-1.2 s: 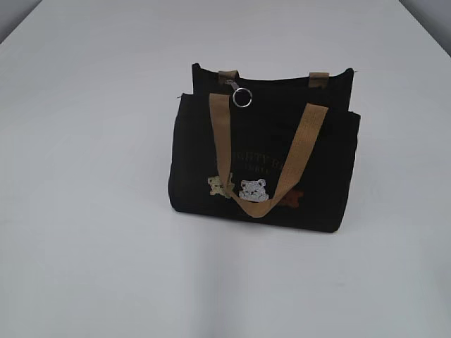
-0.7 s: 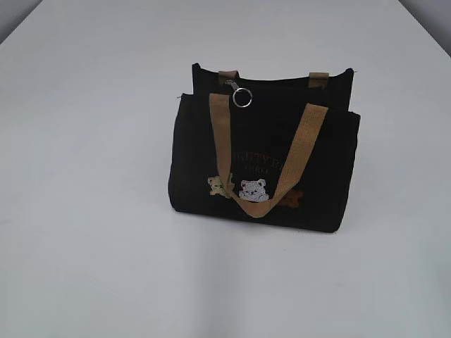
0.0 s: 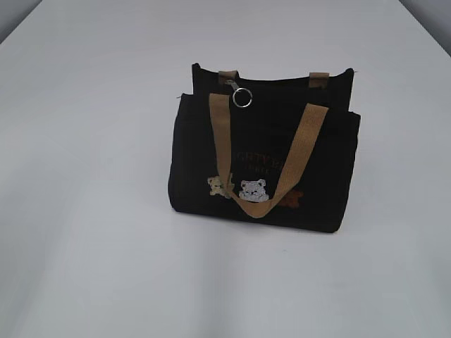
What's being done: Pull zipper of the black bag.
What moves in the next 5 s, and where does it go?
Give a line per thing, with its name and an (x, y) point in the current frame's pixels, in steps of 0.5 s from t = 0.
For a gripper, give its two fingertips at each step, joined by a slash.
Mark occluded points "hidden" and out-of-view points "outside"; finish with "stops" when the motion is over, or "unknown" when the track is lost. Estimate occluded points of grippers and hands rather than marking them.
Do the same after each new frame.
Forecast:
black tote bag with tan straps: (264, 150) (264, 150) (261, 151) (256, 152) (246, 154) stops
silver zipper pull with ring: (240, 94) (240, 94) (235, 97) (228, 100) (218, 101) (221, 101) (263, 101) (290, 100) stops
robot's left gripper: outside (118, 109)/(128, 123) (187, 116)/(197, 134) (187, 141)/(189, 144) (176, 139)/(178, 142) (175, 139)/(177, 142) (175, 139)/(177, 142) (172, 140)/(176, 145) (110, 134)/(128, 141) outside outside
robot's right gripper: outside outside outside (426, 122)/(443, 109) (243, 85)/(253, 71) (236, 103)/(244, 89) (296, 75)/(296, 75) (299, 92)/(318, 87) (378, 102)/(410, 100) outside outside

